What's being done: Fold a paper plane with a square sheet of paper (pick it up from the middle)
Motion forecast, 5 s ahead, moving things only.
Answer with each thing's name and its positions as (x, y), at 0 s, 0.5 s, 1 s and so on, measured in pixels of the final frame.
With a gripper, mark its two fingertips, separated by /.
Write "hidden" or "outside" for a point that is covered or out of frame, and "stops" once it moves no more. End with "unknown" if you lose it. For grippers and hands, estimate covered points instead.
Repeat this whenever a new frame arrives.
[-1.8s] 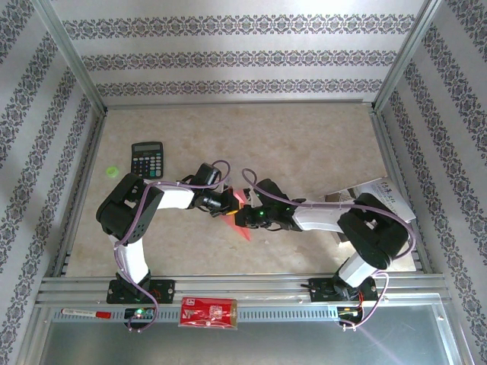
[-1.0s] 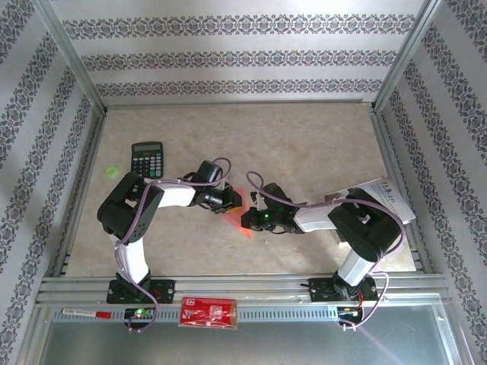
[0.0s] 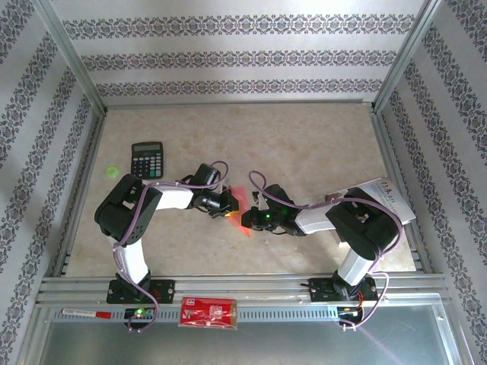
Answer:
robot's left gripper: (238, 211)/(239, 211) (239, 211)/(240, 211) (239, 211)/(239, 211) (239, 211)/(239, 211) (239, 211)/(239, 211) (239, 211)/(239, 211) (239, 211)/(239, 211) (239, 210)/(241, 209) (236, 214)/(239, 213) (238, 220)/(238, 220) (244, 223)/(244, 223)
robot's right gripper: (241, 222)/(241, 222) (240, 222)/(241, 222) (243, 227)/(243, 227) (245, 232)/(245, 232) (247, 238)/(247, 238) (248, 232)/(248, 232) stops

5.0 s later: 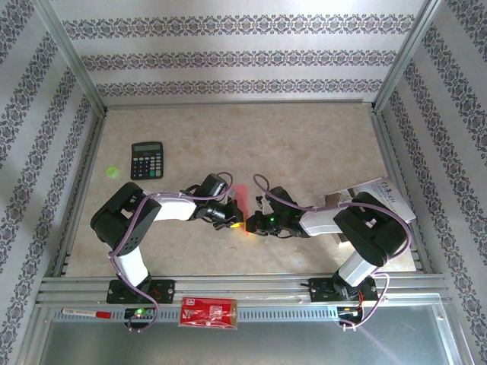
pink folded paper: (237, 205) (238, 203) (240, 194) (240, 193) (240, 193) (240, 193) (240, 193) (243, 199) (245, 203) stops
robot's left gripper: (244, 223)/(244, 223) (244, 222)/(244, 222) (243, 210)/(243, 210) (243, 213)/(243, 213) (244, 210)/(244, 210) (244, 210)/(244, 210) (246, 202)/(247, 202) (244, 205)/(246, 204) (250, 213)/(251, 213) stops
robot's right gripper: (246, 230)/(246, 230) (246, 230)/(246, 230) (246, 230)/(246, 230) (248, 228)/(248, 228) (245, 223)/(245, 223) (247, 216)/(247, 216) (247, 217)/(247, 217) (255, 226)/(255, 226) stops

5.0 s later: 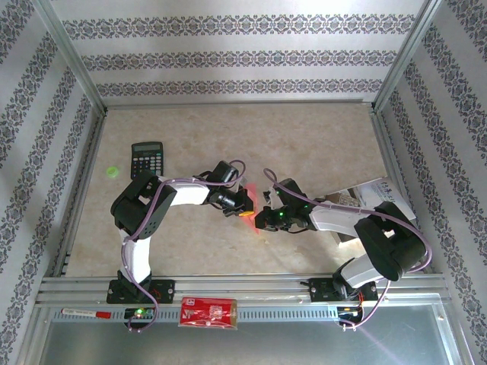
robot's left gripper: (253, 212)/(253, 212) (253, 212)/(253, 212) (253, 211)/(254, 211) (251, 211)/(251, 211) (253, 217)/(253, 217) (252, 218)/(252, 218) (251, 214)/(251, 214) (250, 207)/(250, 207) (247, 195)/(249, 194) (243, 184)/(245, 183) (231, 171)/(234, 169)

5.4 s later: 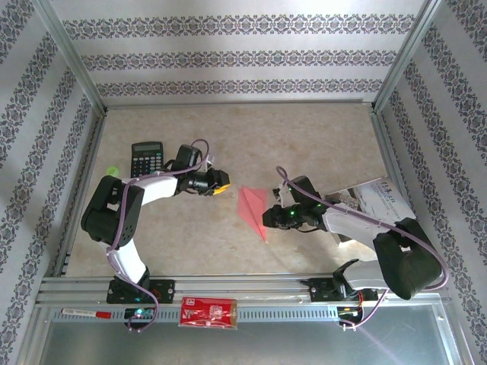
pink folded paper: (254, 209) (254, 209) (259, 207) (286, 192) (288, 197) (276, 208) (270, 209) (265, 208) (258, 209) (251, 209) (247, 210)
robot's left gripper: (226, 187)/(231, 183) (229, 194)/(233, 191) (229, 194)/(234, 191) (227, 193)/(231, 190) (211, 189)/(216, 185) (199, 192)/(204, 187) (235, 205)/(239, 202) (258, 200)/(260, 198) (234, 188)/(238, 186) (243, 213)/(243, 213) (239, 218)/(239, 218)
robot's right gripper: (261, 223)/(265, 224) (258, 212)/(265, 213) (257, 212)/(261, 213) (271, 196)/(271, 196) (290, 193)/(290, 193) (245, 212)/(251, 210) (267, 200)/(273, 201) (263, 221)/(265, 221) (239, 216)/(243, 217) (269, 200)/(276, 203) (262, 211)/(272, 215)

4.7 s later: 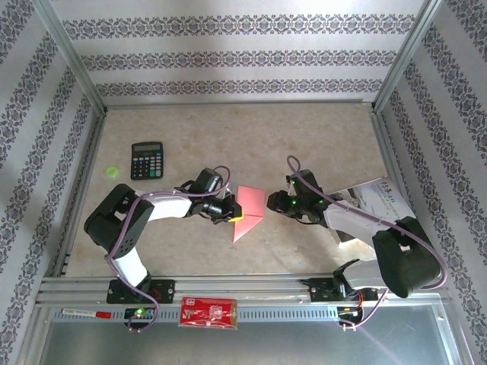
robot's left gripper: (243, 216)/(243, 216) (239, 217)/(239, 217) (239, 217)/(239, 217) (239, 217)/(239, 217) (236, 214)/(239, 212) (238, 222)/(246, 226) (236, 223)/(245, 230) (239, 223)/(243, 227) stops
robot's right gripper: (269, 204)/(276, 207) (258, 214)/(269, 218) (254, 210)/(262, 214) (253, 209)/(257, 210) (256, 211)/(256, 211) (254, 214)/(254, 214) (252, 214)/(252, 214) stops

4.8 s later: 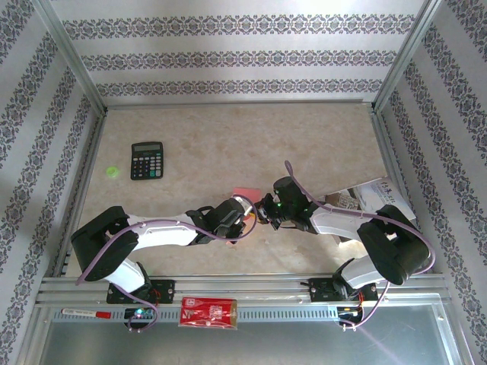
pink folded paper: (243, 210) (246, 214) (249, 219) (250, 222) (248, 223) (246, 223) (244, 221) stops
robot's left gripper: (239, 223)/(241, 225) (240, 225)/(240, 225) (246, 232)/(246, 232) (249, 235)/(249, 235) (247, 235)/(247, 235) (244, 235)/(244, 235) (243, 232)/(243, 232) stops
robot's right gripper: (250, 213)/(250, 213) (252, 212)/(254, 216) (268, 202)/(272, 207) (268, 204)/(273, 208) (266, 204)/(272, 207) (258, 203)/(263, 205) (250, 201)/(256, 202) (244, 200)/(250, 201) (245, 211)/(248, 212) (243, 215)/(246, 215) (244, 217)/(247, 217)

